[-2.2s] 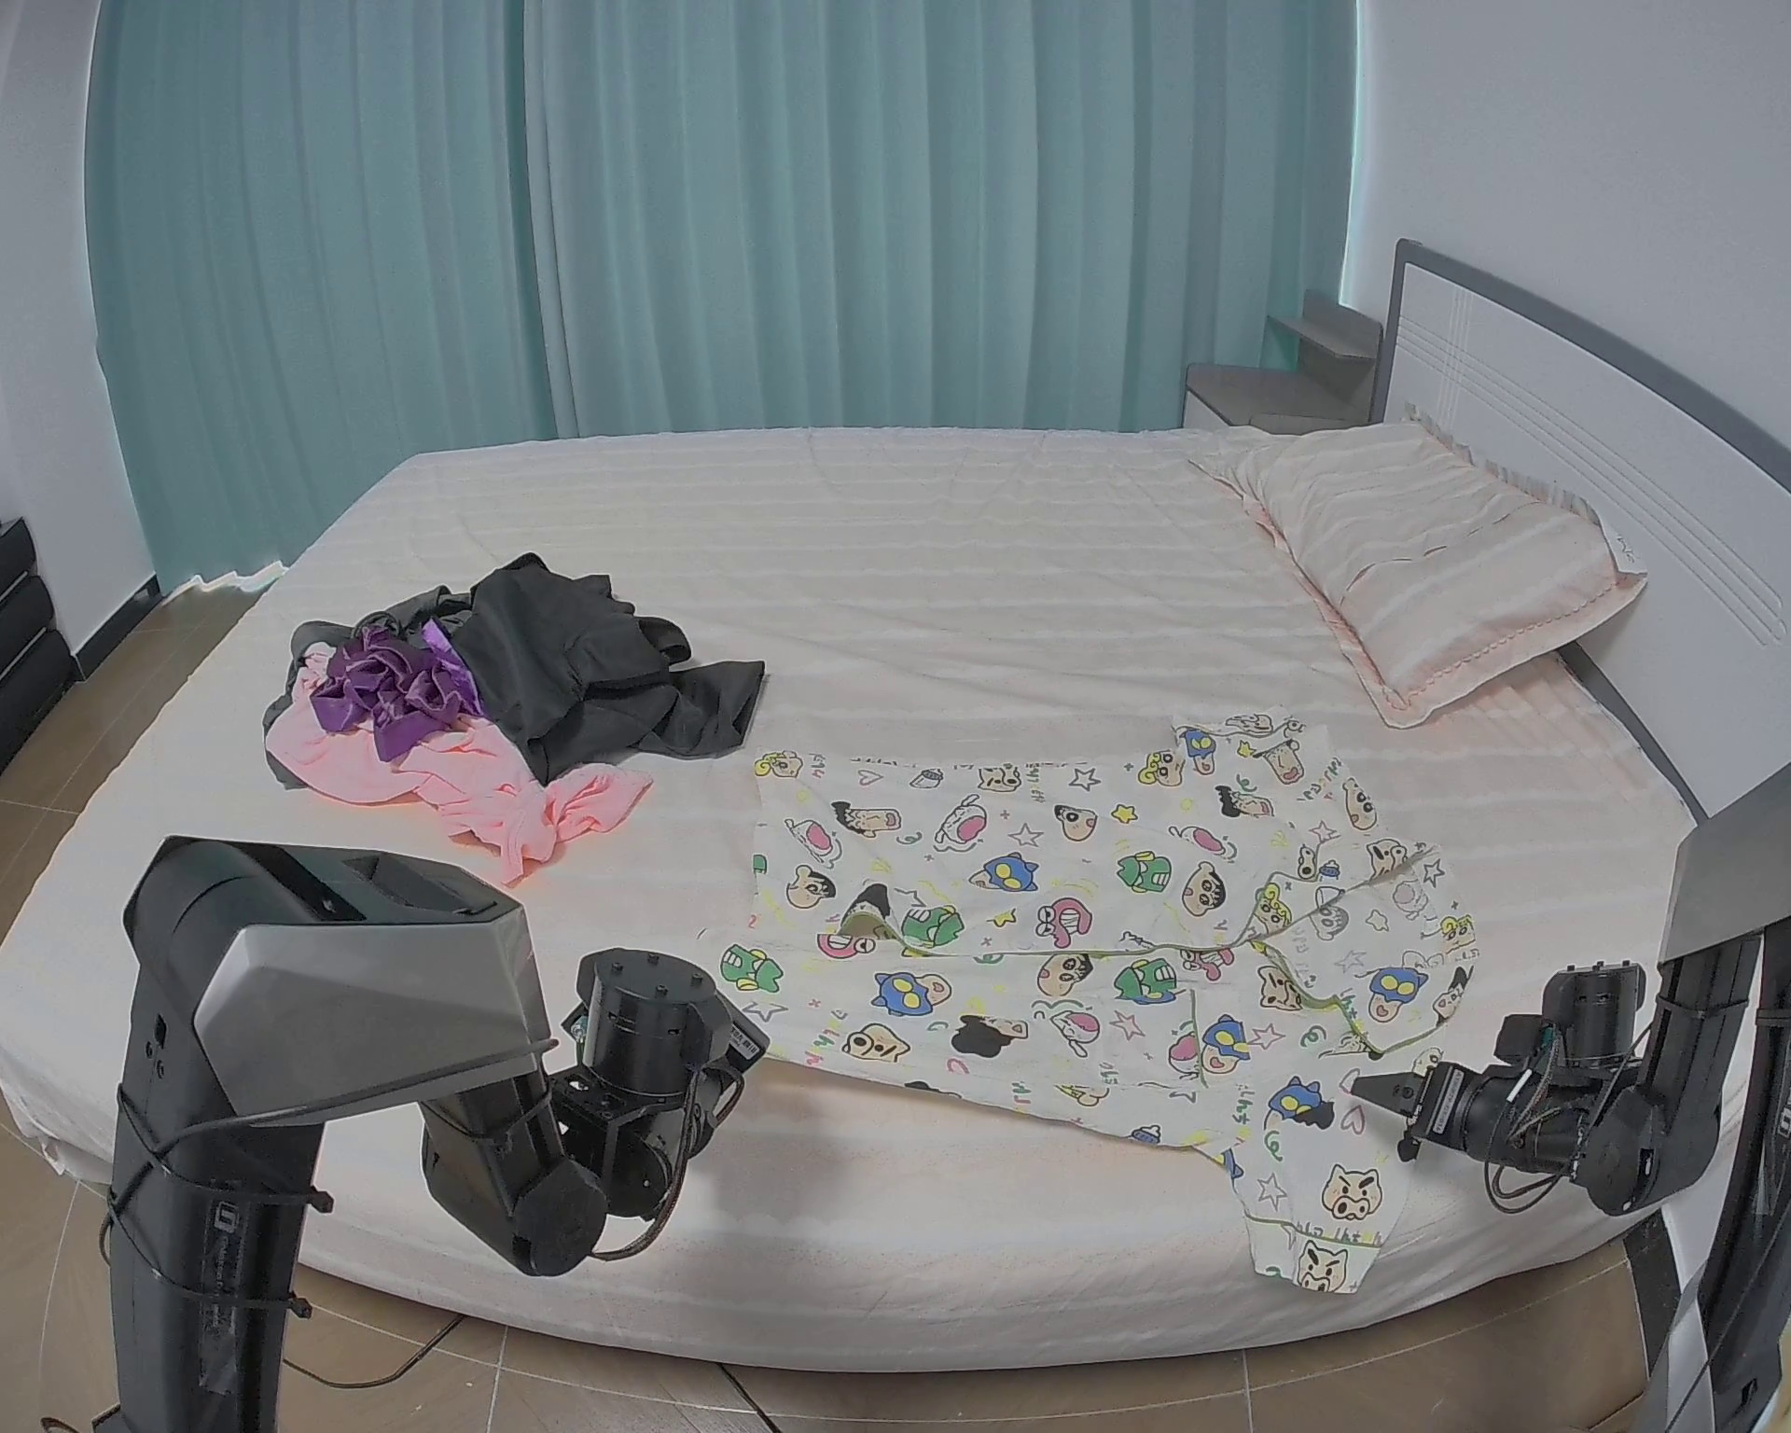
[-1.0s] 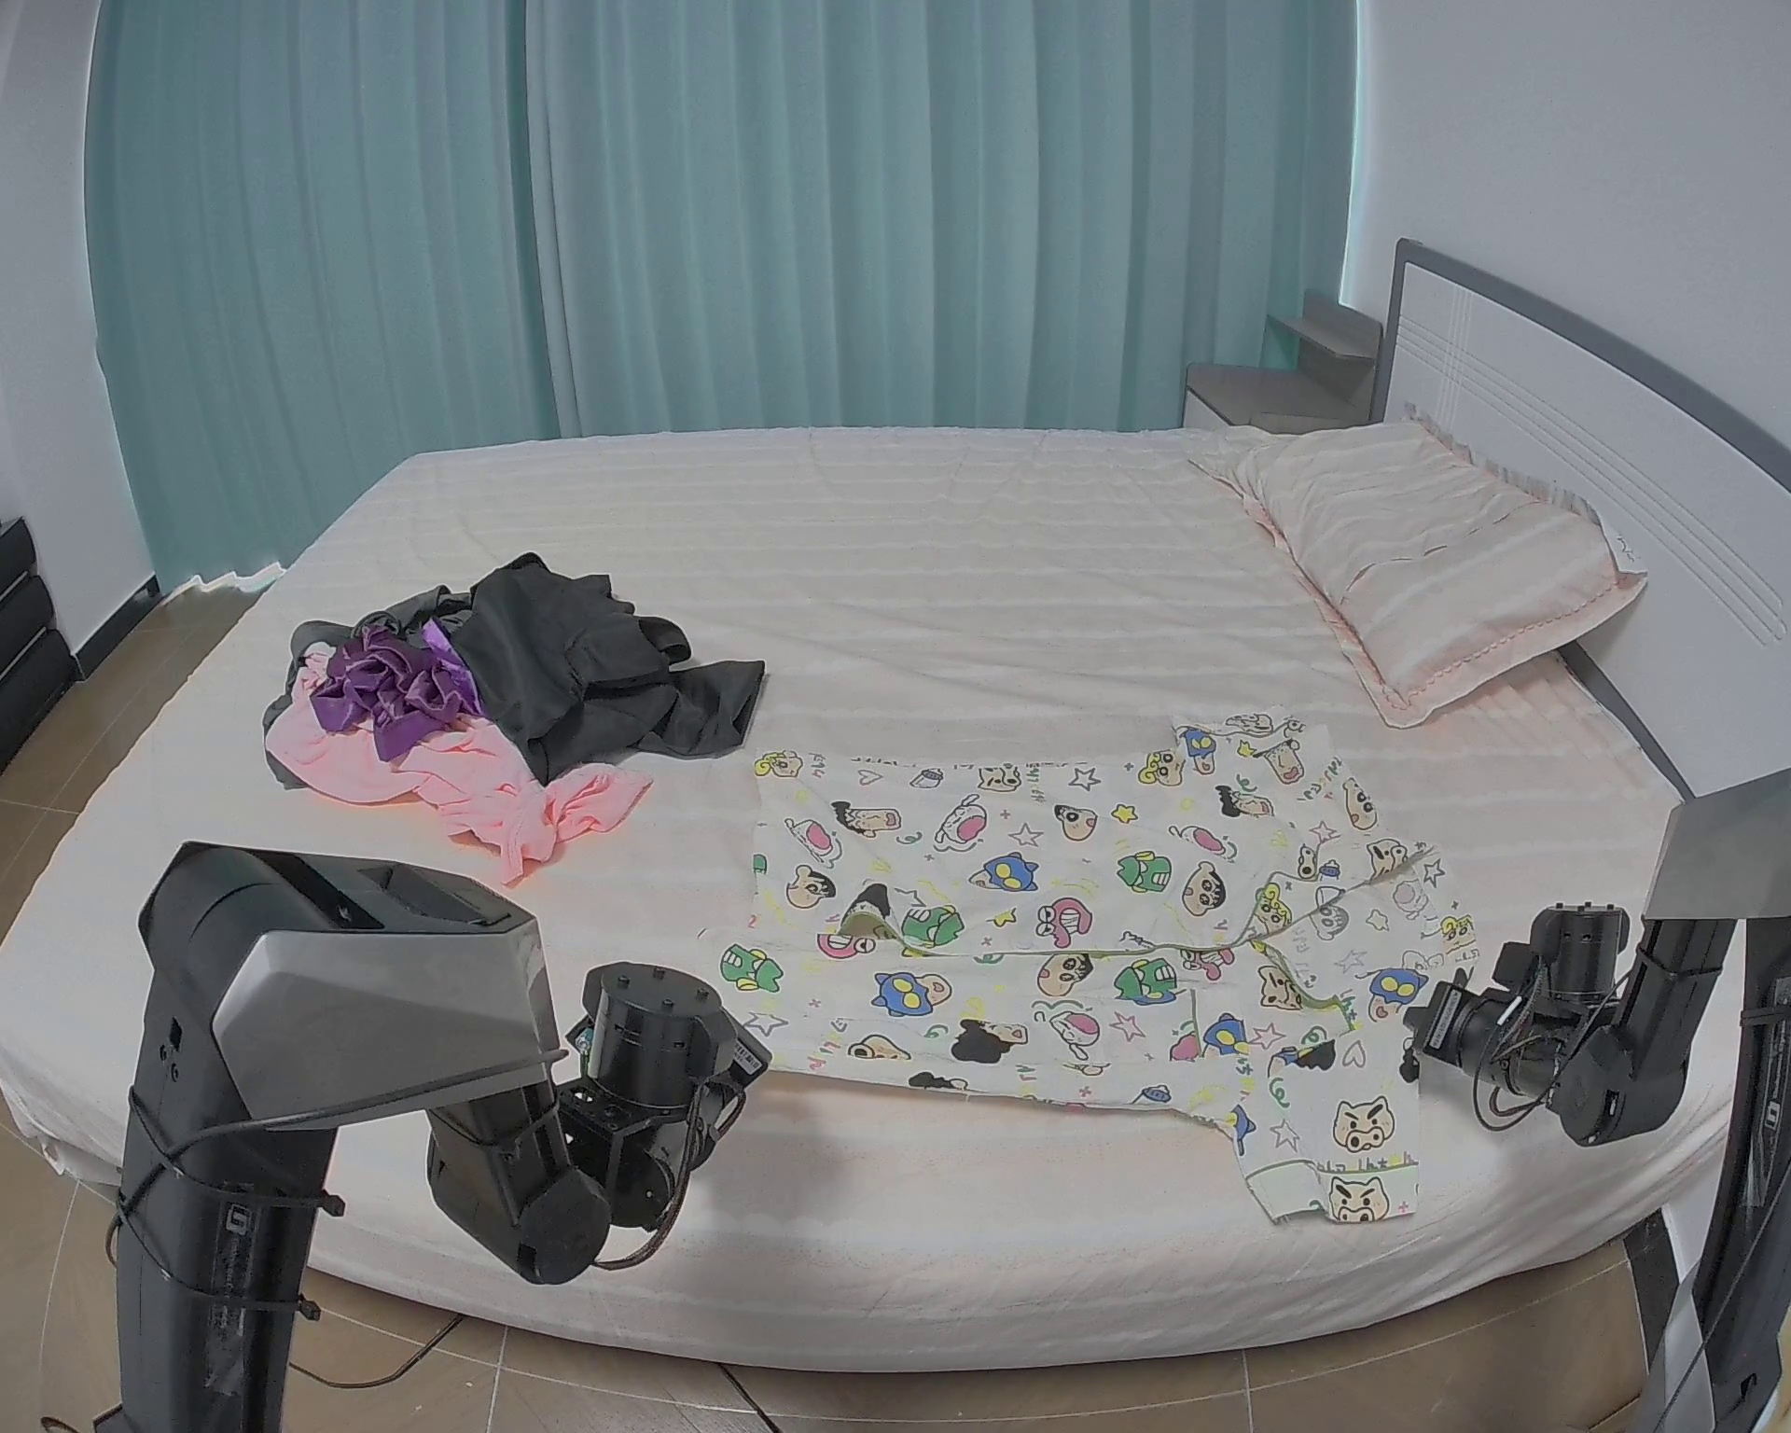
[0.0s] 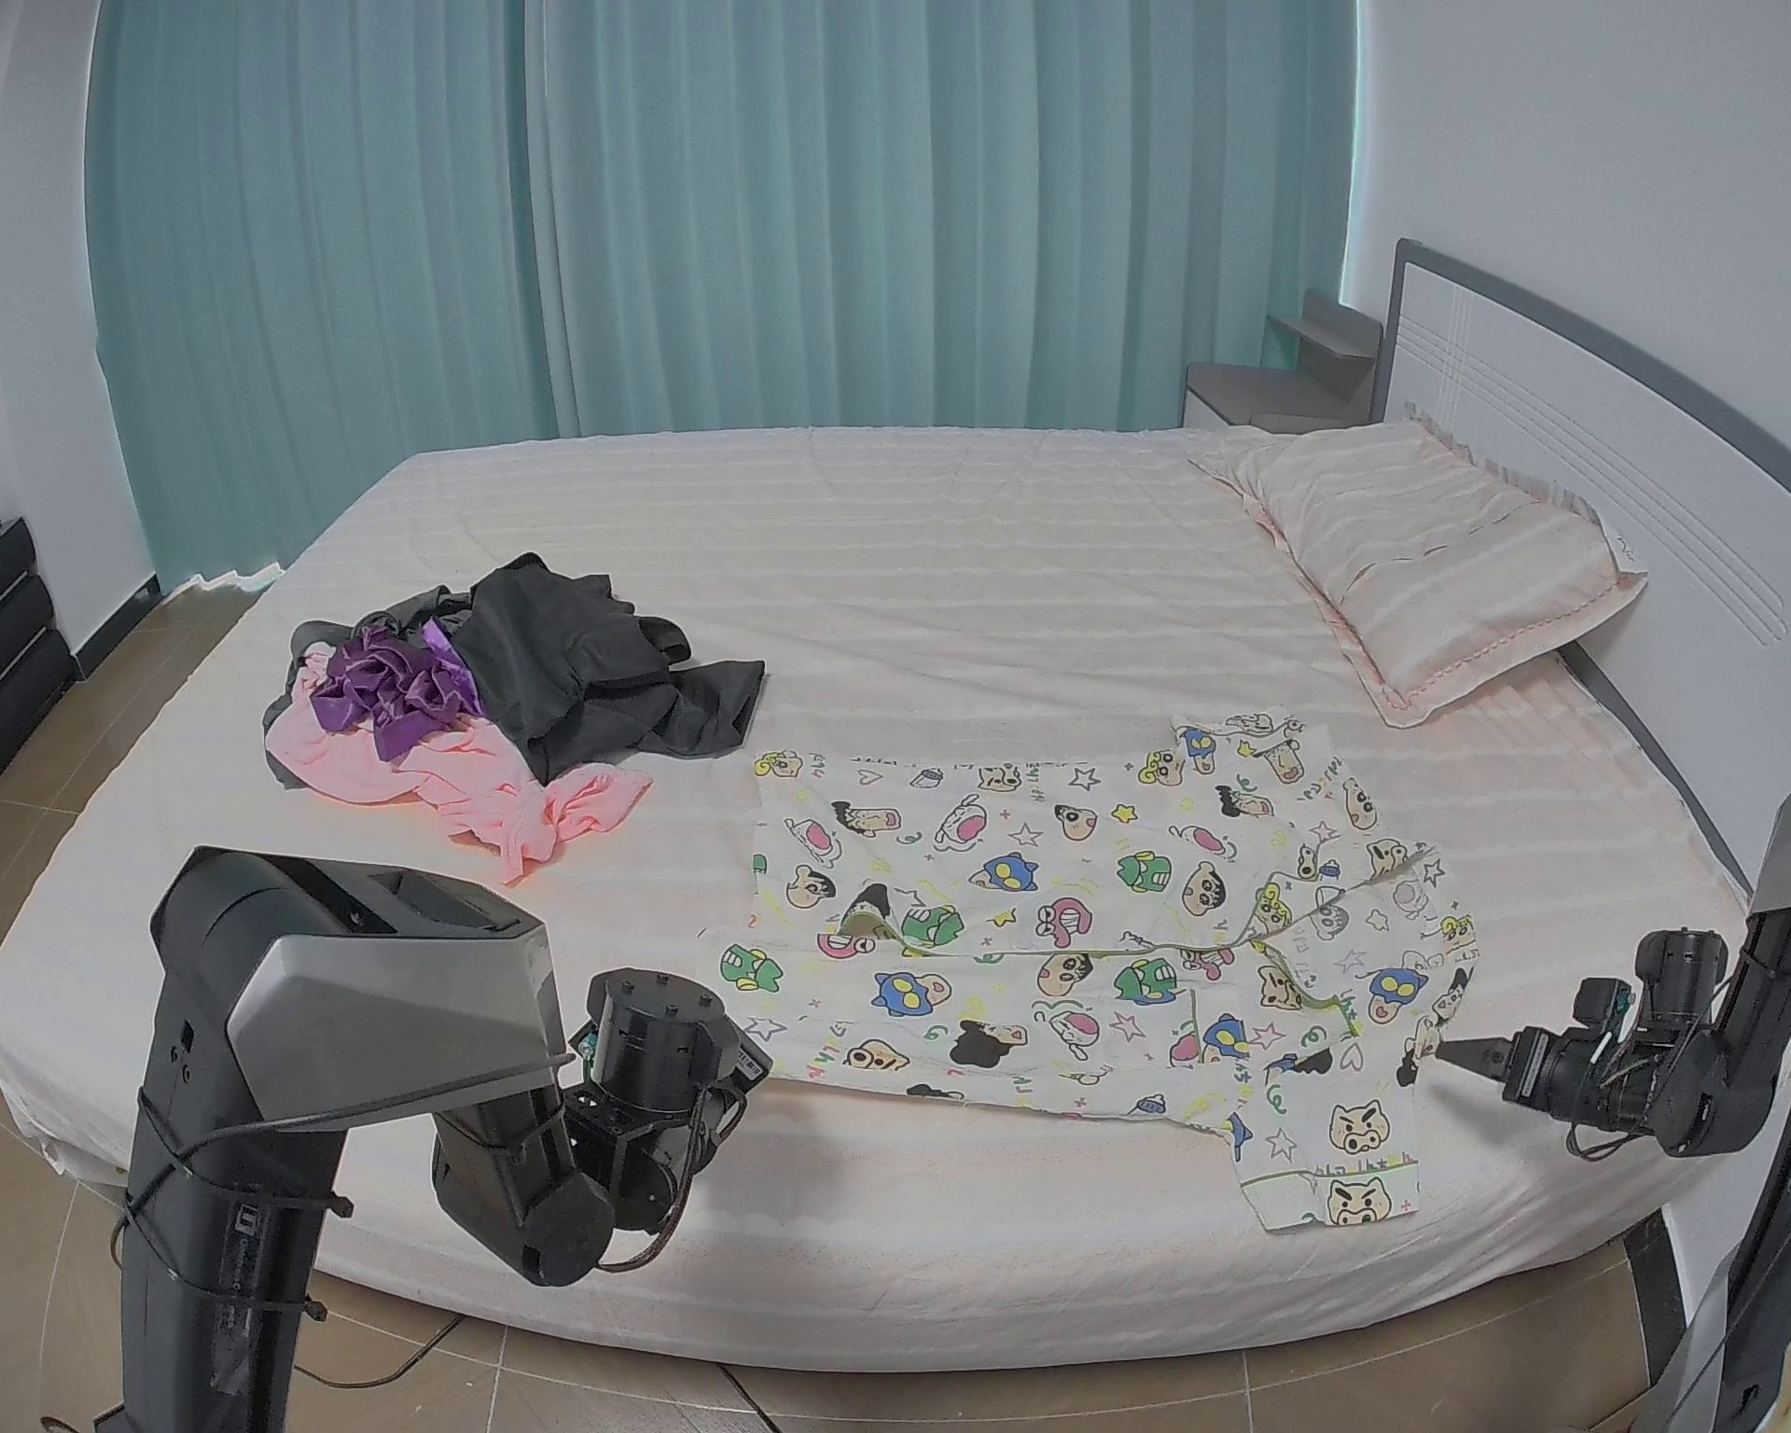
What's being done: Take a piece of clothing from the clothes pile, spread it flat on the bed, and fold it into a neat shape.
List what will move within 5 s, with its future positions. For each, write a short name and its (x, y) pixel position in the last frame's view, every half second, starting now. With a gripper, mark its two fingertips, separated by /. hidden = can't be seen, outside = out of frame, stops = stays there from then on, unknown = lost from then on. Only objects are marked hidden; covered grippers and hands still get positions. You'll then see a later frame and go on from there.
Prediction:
white cartoon-print pajama shirt: (1119, 940) (1119, 940) (1119, 940) (1119, 945) (1117, 953) (1110, 975) (1102, 1000) stops
robot's left gripper: (712, 1041)/(716, 1038) (711, 1044)/(716, 1041) (711, 1044)/(716, 1040) (713, 1033)/(717, 1030) (710, 1053)/(715, 1050) (691, 1102)/(696, 1100) (694, 1187)/(700, 1186) (676, 1207)/(683, 1206) (643, 1202)/(762, 1182) (660, 1175)/(773, 1168) (698, 1170)/(811, 1165)
robot's right gripper: (1441, 1049)/(1505, 1074) (1365, 1165)/(1437, 1155) (1340, 1186)/(1411, 1174) (1387, 1179)/(1390, 1178) (1422, 1184)/(1426, 1183) (1443, 1233)/(1447, 1231) (1460, 1276)/(1464, 1275) (1467, 1289)/(1471, 1287) (1467, 1281)/(1471, 1278) (1465, 1265)/(1470, 1263) (1465, 1260)/(1469, 1257)

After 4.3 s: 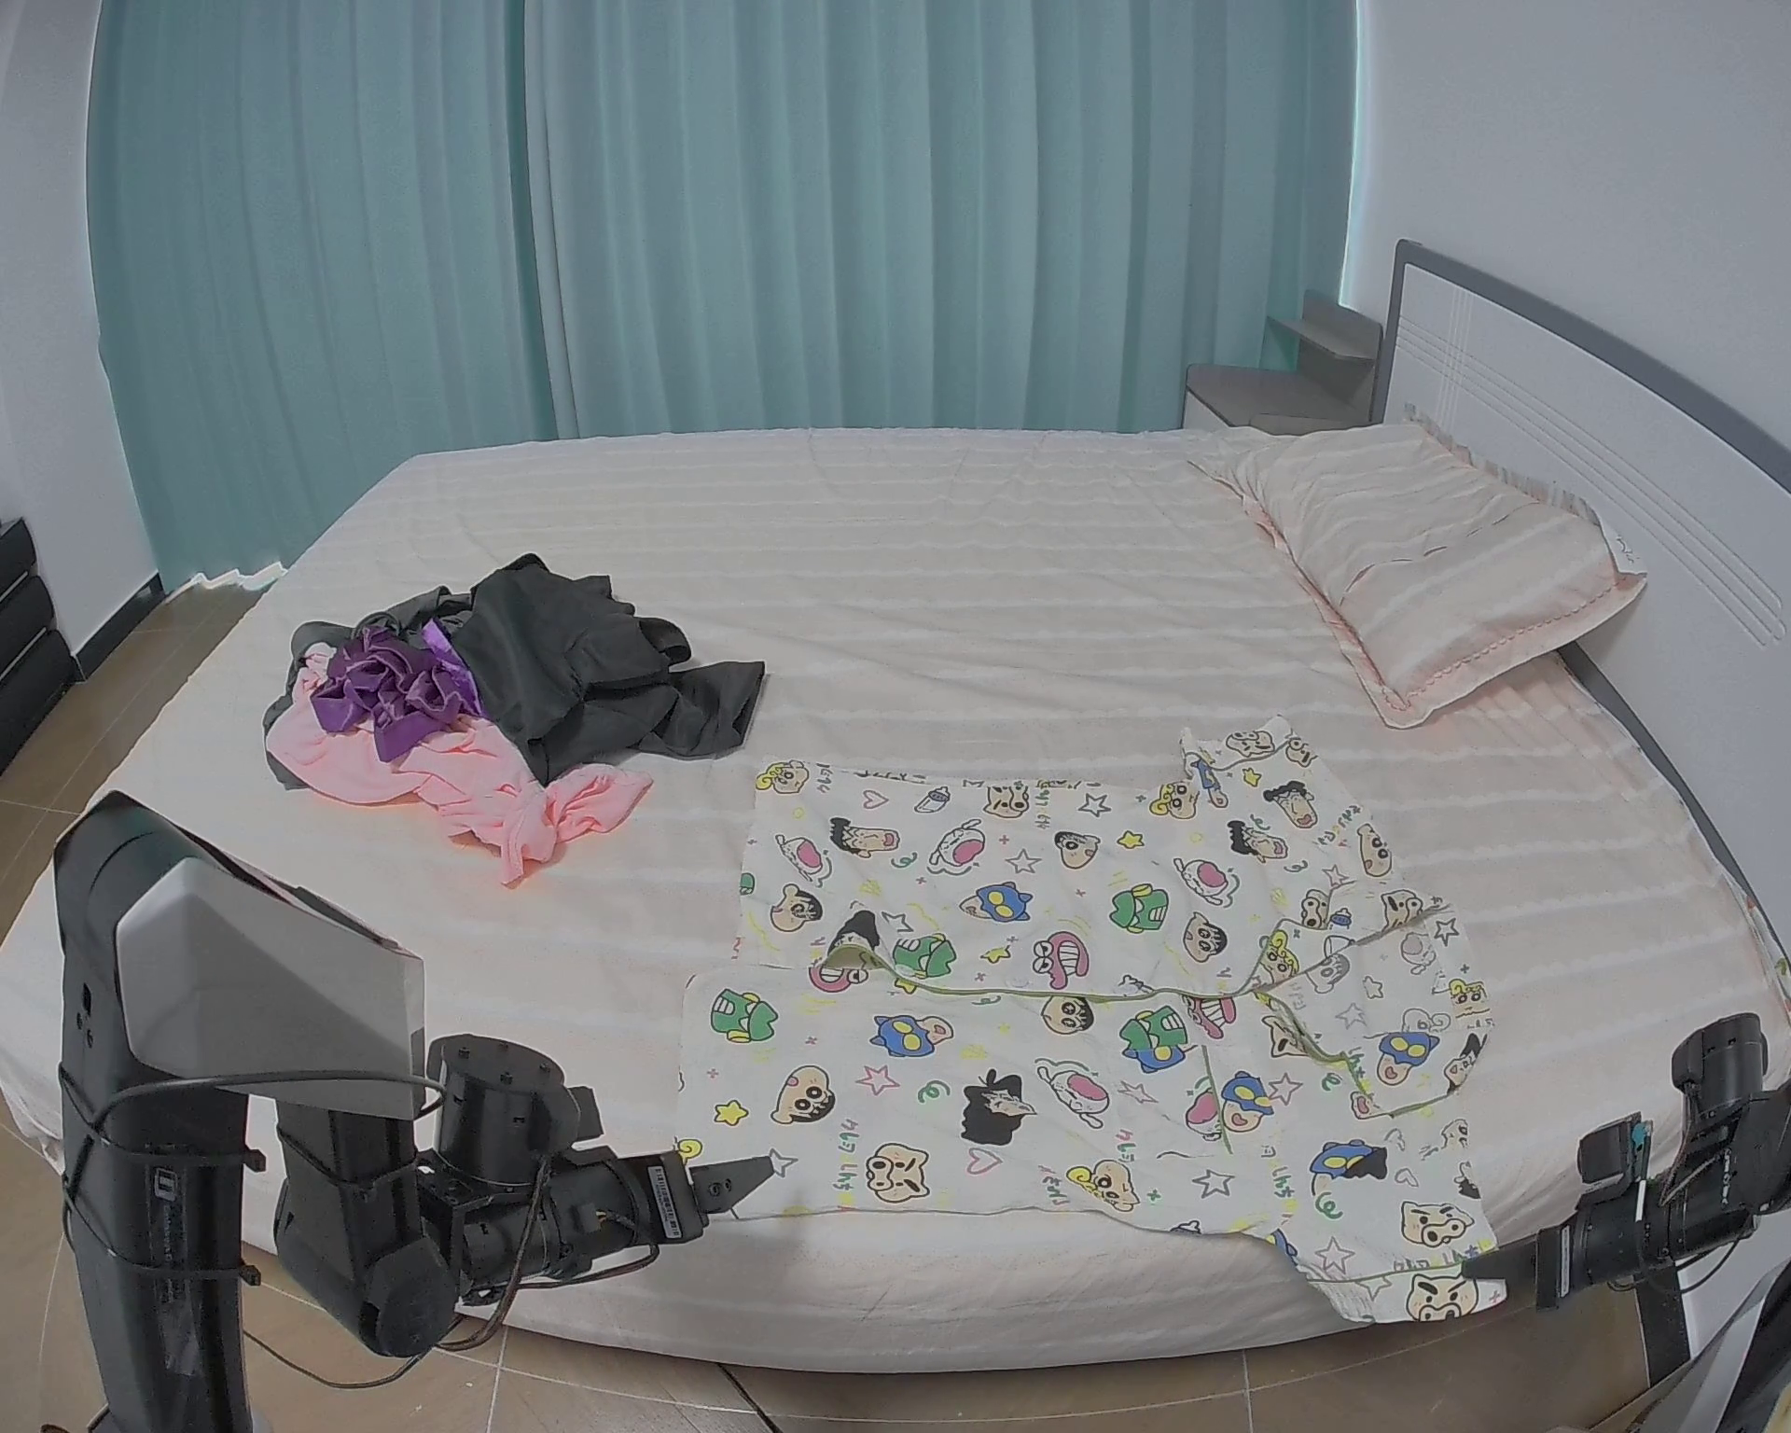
white cartoon-print pajama shirt: (1100, 1010) (1100, 1010) (1100, 1010) (1094, 1017) (1086, 1024) (1088, 1009) (1093, 992) (1094, 988) (1096, 975) (1097, 958) (1097, 948)
robot's left gripper: (651, 1175)/(764, 1163) (685, 1173)/(799, 1168) (737, 1169)/(753, 1169) (704, 1193)/(710, 1193) (679, 1230)/(685, 1230) (689, 1132)/(694, 1130) (685, 1144)/(690, 1141) (698, 1161)/(704, 1157) (707, 1093)/(712, 1089) (715, 1005)/(719, 1000) (716, 972)/(721, 968)
robot's right gripper: (1466, 1268)/(1470, 1265) (1465, 1263)/(1469, 1260) (1462, 1263)/(1465, 1260) (1461, 1289)/(1465, 1287) (1460, 1302)/(1464, 1299) (1465, 1178)/(1467, 1177) (1467, 1096)/(1469, 1096) (1464, 1070)/(1466, 1071) (1465, 1048)/(1467, 1049) (1463, 964)/(1465, 966) (1430, 931)/(1433, 933)

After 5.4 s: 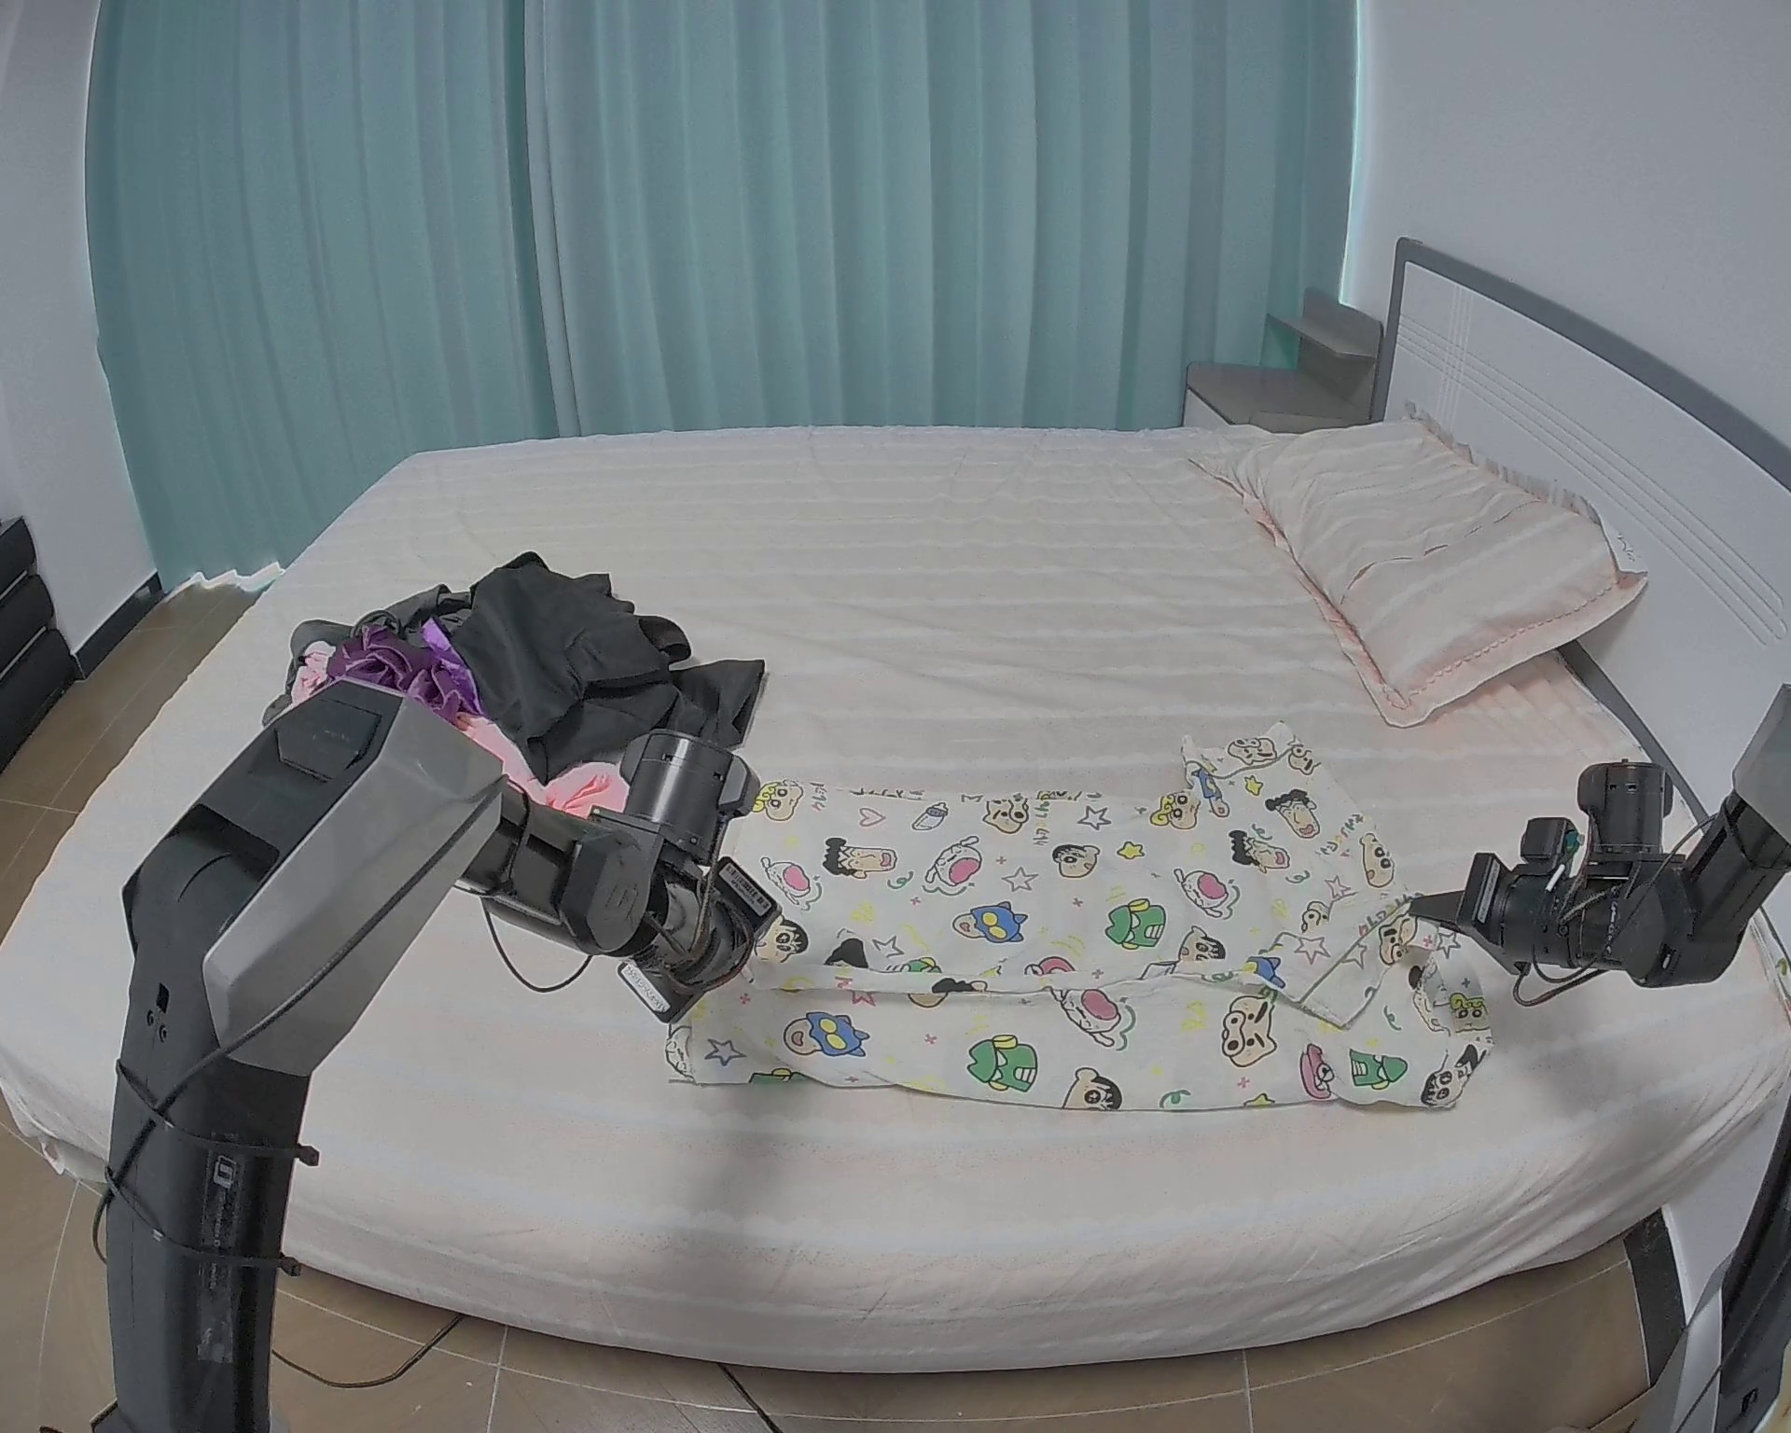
robot's left gripper: (733, 959)/(737, 955) (679, 998)/(761, 905) (619, 1053)/(692, 937) (616, 1118)/(678, 981) (621, 1131)/(685, 996) stops
robot's right gripper: (1415, 909)/(1418, 911) (1390, 889)/(1445, 951) (1385, 872)/(1438, 966) (1334, 921)/(1392, 1011) (1342, 943)/(1377, 996) (1392, 975)/(1394, 979) (1411, 995)/(1414, 999) (1401, 1035)/(1404, 1040) (1368, 1050)/(1426, 1119) (1277, 1013)/(1362, 1102) (1119, 1010)/(1220, 1080)

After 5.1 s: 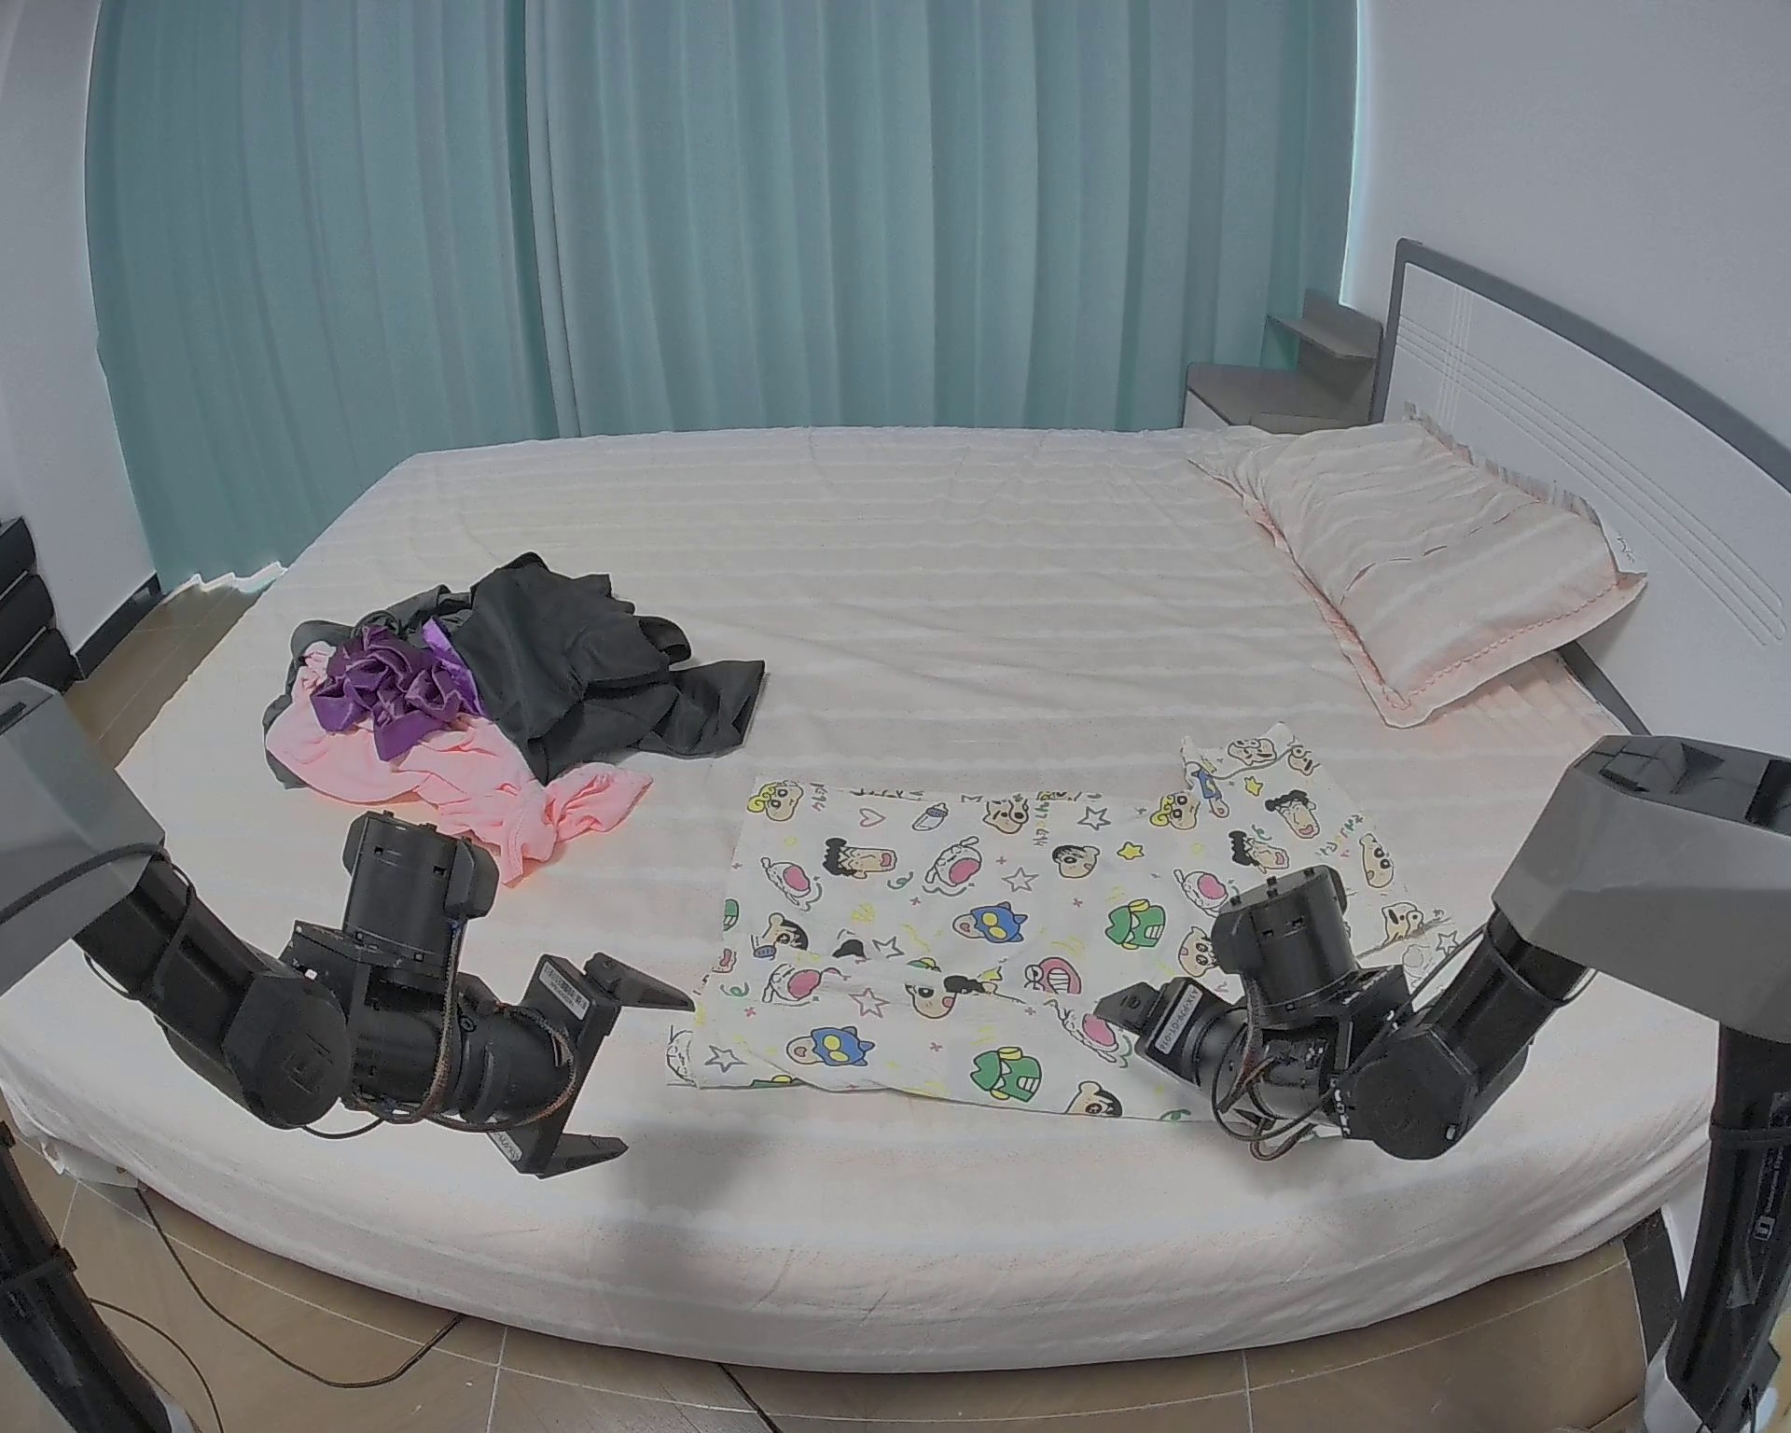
white cartoon-print pajama shirt: (1097, 952) (1097, 950) (1097, 949) (1097, 949) (1099, 949) (1105, 949) (1111, 949) (1142, 980) (1173, 1011) (1192, 1031) (1192, 1032)
robot's left gripper: (625, 1140)/(688, 1007) (625, 1142)/(689, 1010) (626, 1142)/(690, 1010) (626, 1142)/(690, 1010) (627, 1144)/(692, 1012) (633, 1148)/(698, 1016) (631, 1149)/(696, 1017) (619, 1146)/(684, 1015) (651, 1127)/(720, 999) (687, 1135)/(803, 1075) (725, 1123)/(846, 1117)
robot's right gripper: (1107, 1009)/(1209, 1077) (1109, 965)/(1206, 1028) (1107, 958)/(1203, 1019) (1170, 940)/(1259, 1010) (1245, 961)/(1323, 1034) (1266, 994)/(1343, 1074) (1269, 1002)/(1341, 1087) stops

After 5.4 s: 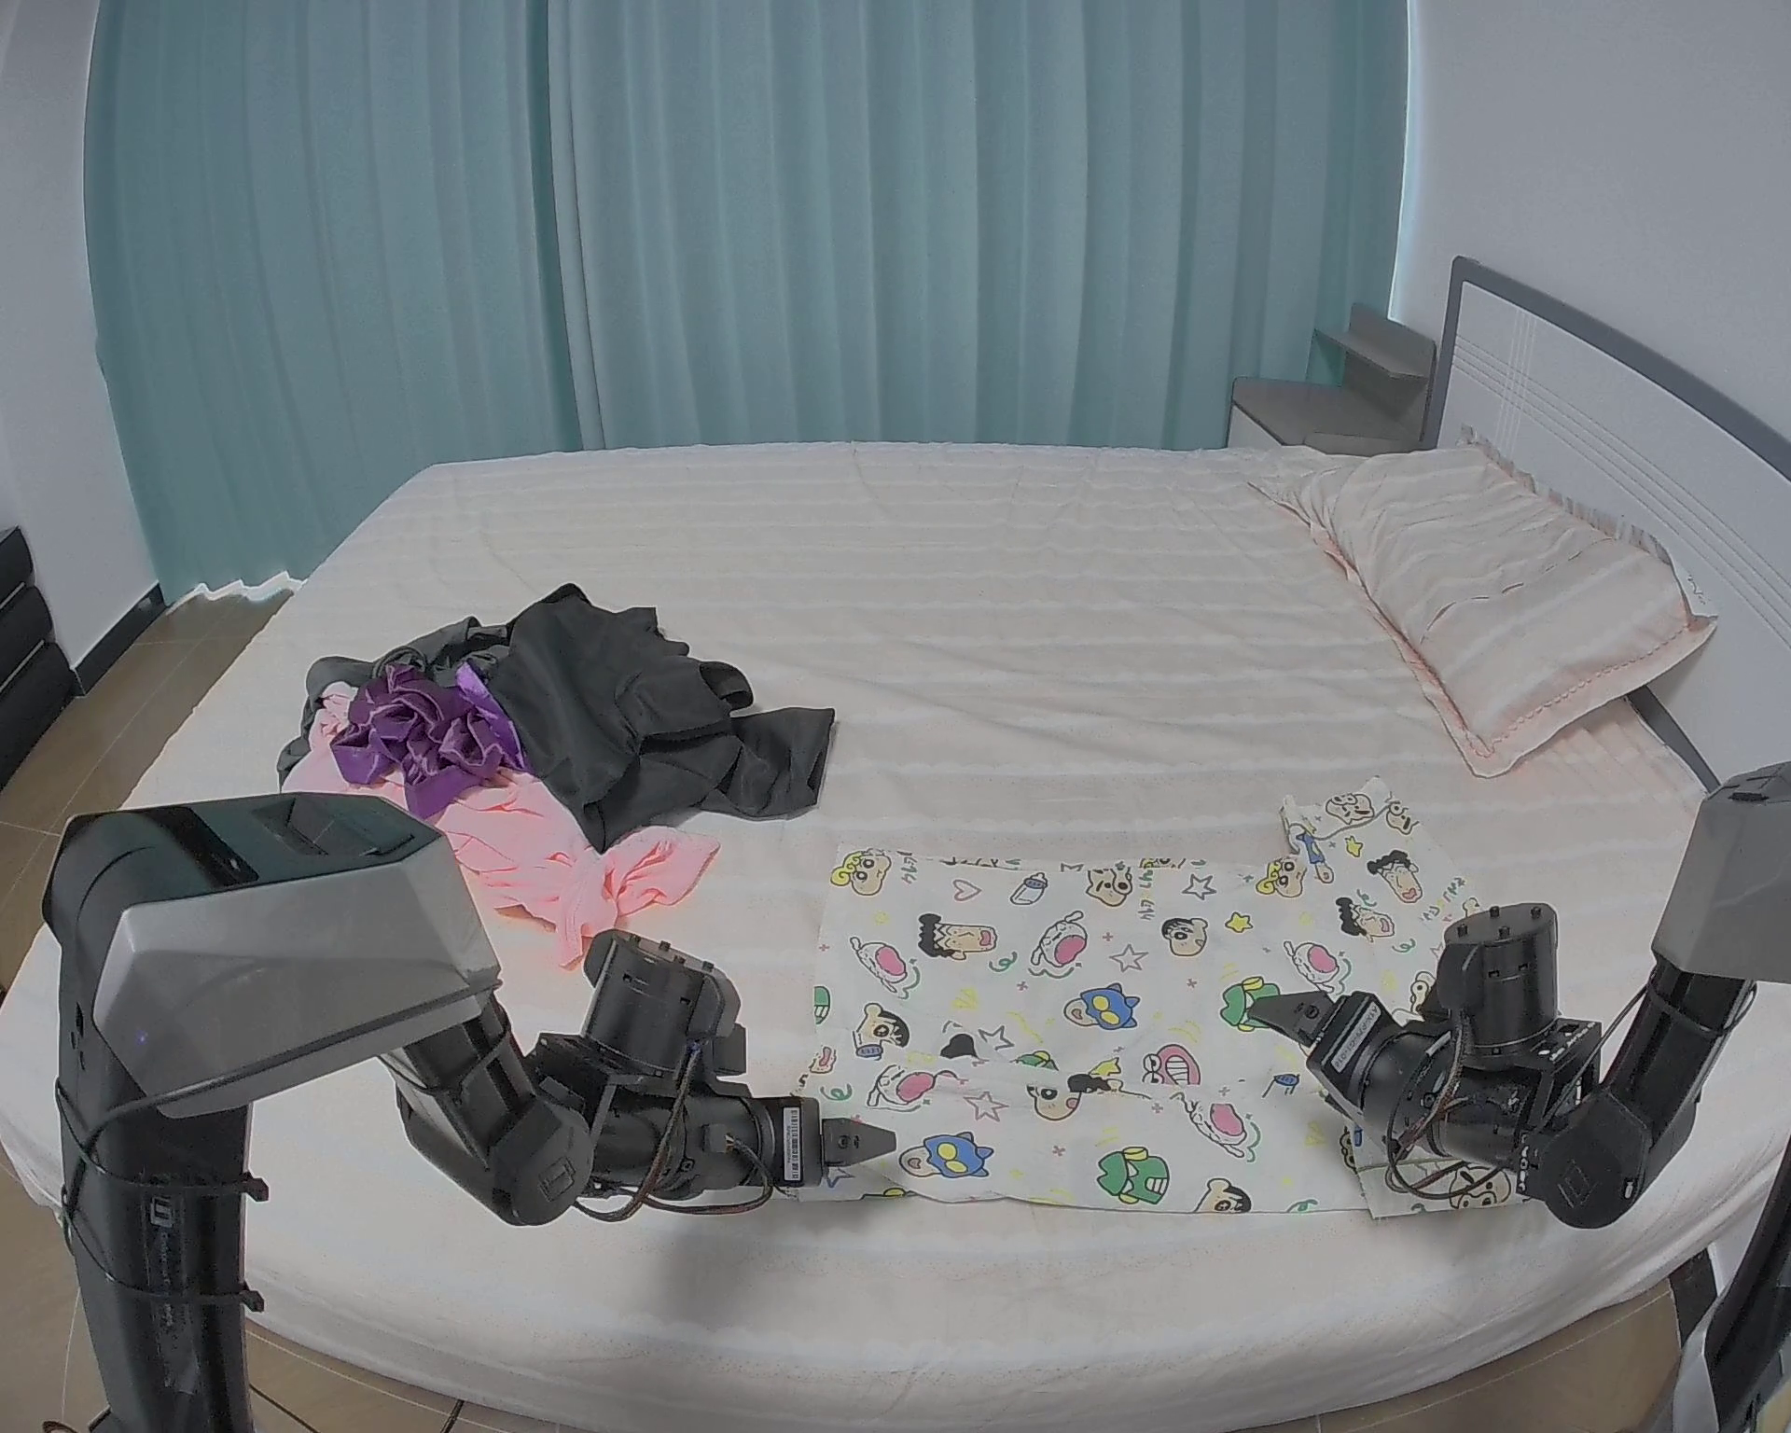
robot's left gripper: (766, 1141)/(887, 1139) (815, 1143)/(836, 1143) (780, 1189)/(785, 1189) (748, 1215)/(804, 1217) (711, 1149)/(838, 1127) (754, 1082)/(876, 1044) (794, 1101)/(914, 1068) (862, 1085)/(867, 1083) (836, 1073)/(841, 1072) stops
robot's right gripper: (1257, 1010)/(1332, 1093) (1256, 1012)/(1331, 1095) (1257, 1011)/(1331, 1094) (1259, 1009)/(1333, 1093) (1299, 969)/(1383, 1043) (1451, 958)/(1522, 1014) (1487, 1003)/(1551, 1048) (1491, 1042)/(1553, 1067) (1467, 1096)/(1527, 1106) (1478, 1104)/(1492, 1107) (1509, 1055)/(1512, 1056)

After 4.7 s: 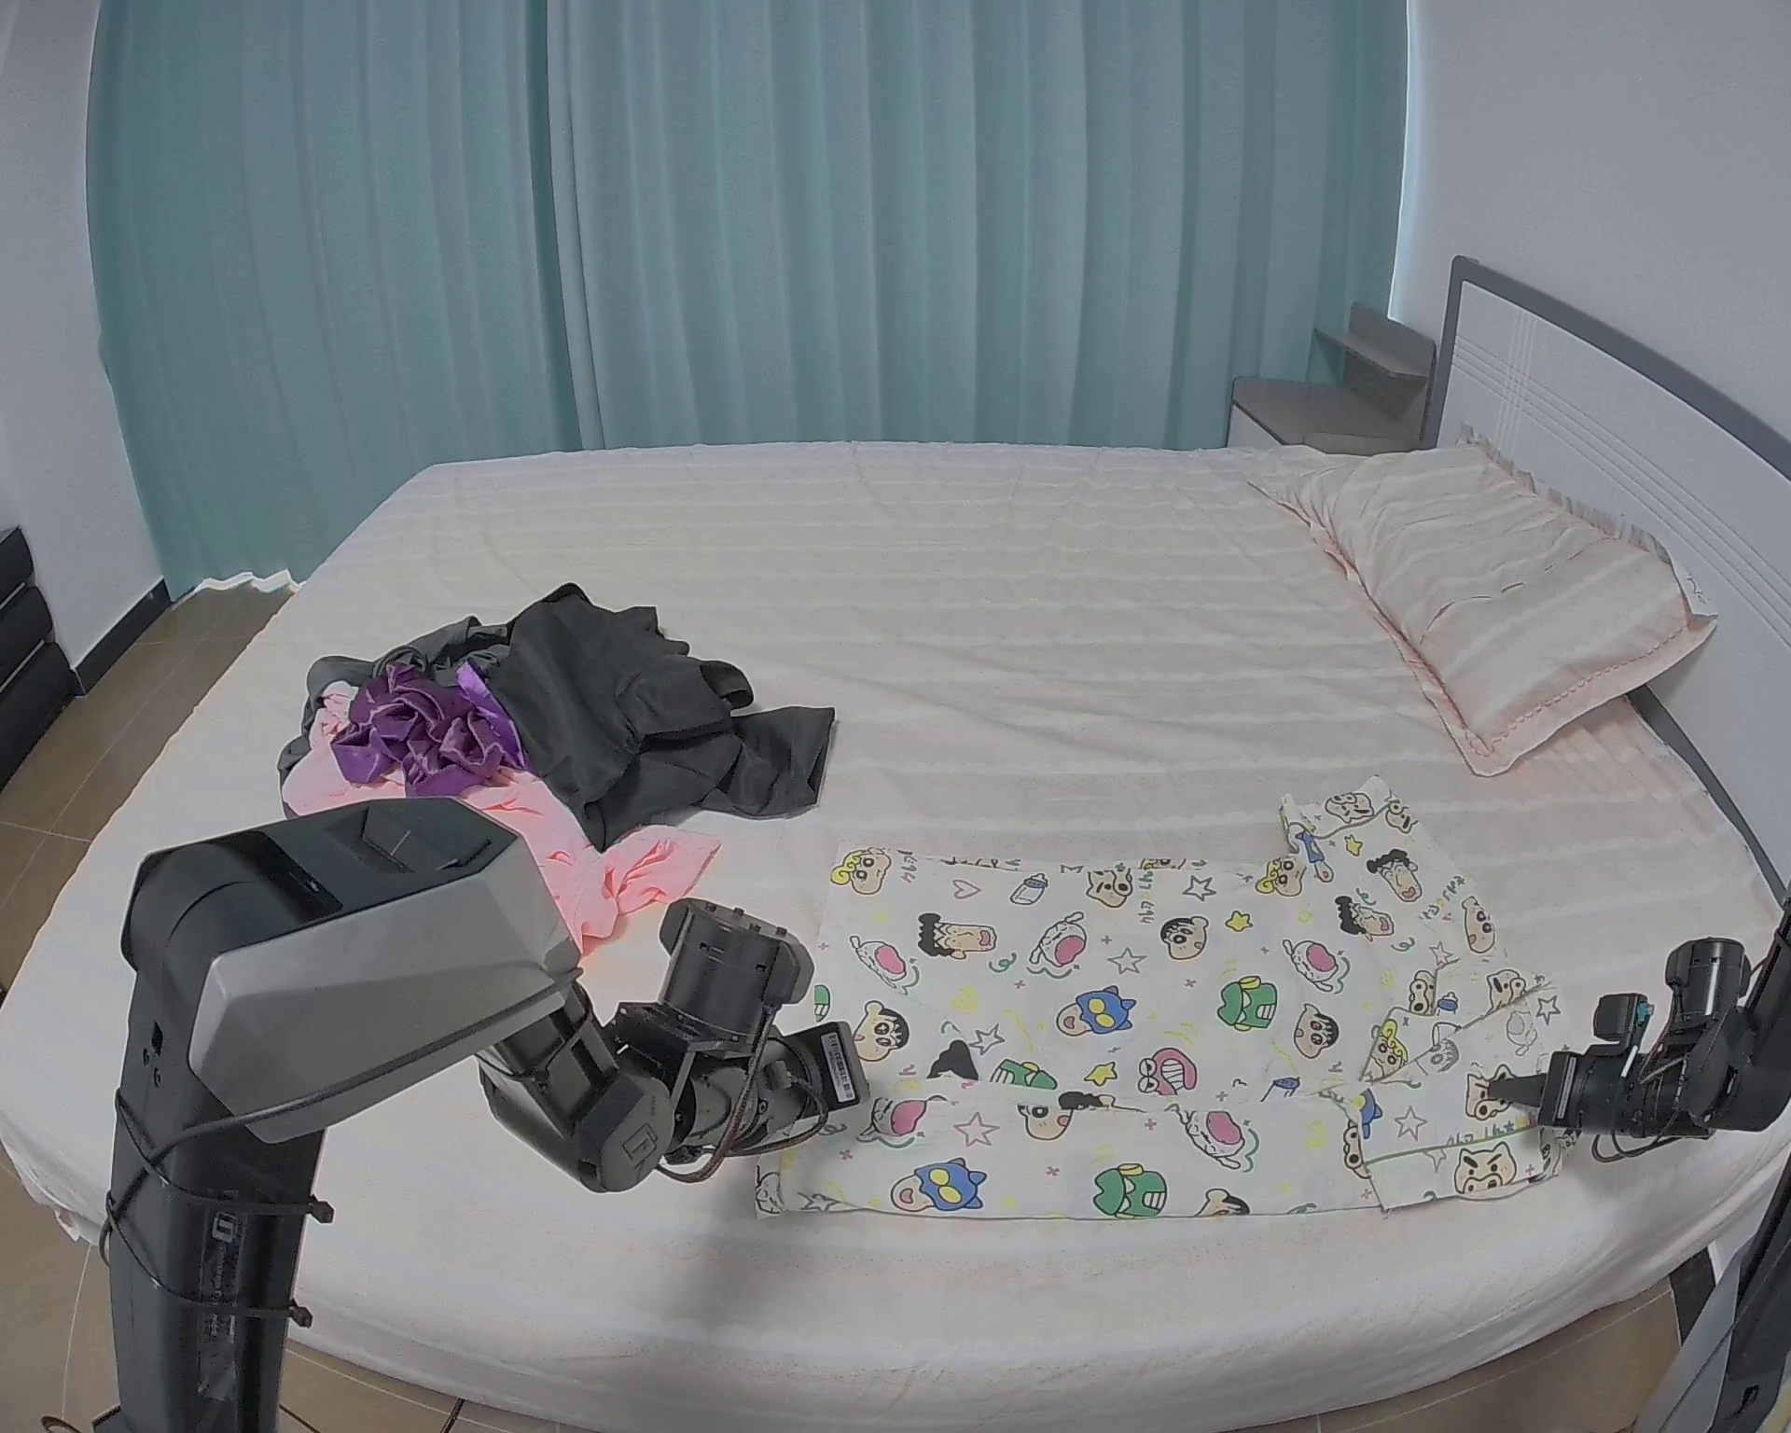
robot's left gripper: (832, 1070)/(838, 1069) (828, 1065)/(833, 1063) (790, 1066)/(874, 1033) (811, 1057)/(914, 1017) (818, 1069)/(924, 1040) (840, 1069)/(947, 1045) (868, 1060)/(873, 1060) (833, 1055)/(838, 1054) (830, 1052)/(836, 1050) (806, 1066)/(915, 1018) (846, 1045)/(954, 1005)
robot's right gripper: (1491, 1088)/(1494, 1089) (1515, 1038)/(1517, 1038) (1513, 1035)/(1516, 1036) (1511, 1034)/(1514, 1034) (1508, 1034)/(1511, 1034) (1509, 1031)/(1512, 1032) (1509, 1031)/(1512, 1032) (1517, 1015)/(1520, 1016) stops

